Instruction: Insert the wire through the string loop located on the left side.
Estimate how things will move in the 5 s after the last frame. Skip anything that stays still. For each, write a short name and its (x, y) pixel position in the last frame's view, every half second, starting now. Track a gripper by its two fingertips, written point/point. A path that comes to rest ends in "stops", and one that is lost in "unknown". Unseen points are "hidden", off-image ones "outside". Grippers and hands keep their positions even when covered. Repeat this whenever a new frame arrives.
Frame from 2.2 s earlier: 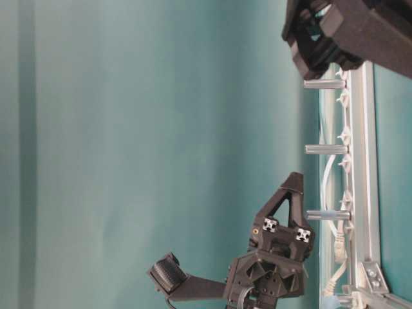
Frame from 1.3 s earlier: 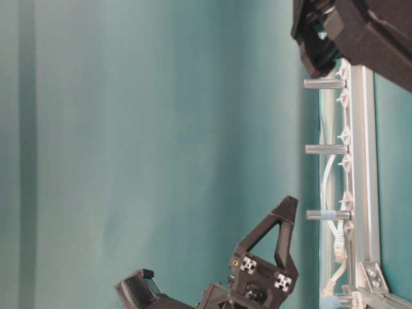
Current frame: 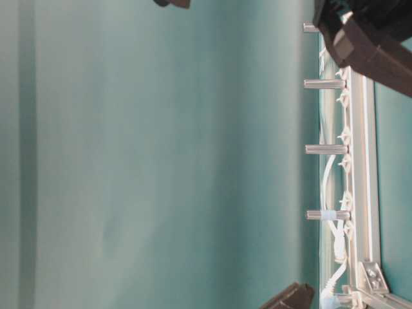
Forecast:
robot's left gripper: (292, 292)/(306, 293) (302, 308)/outside outside outside outside outside outside outside outside outside outside

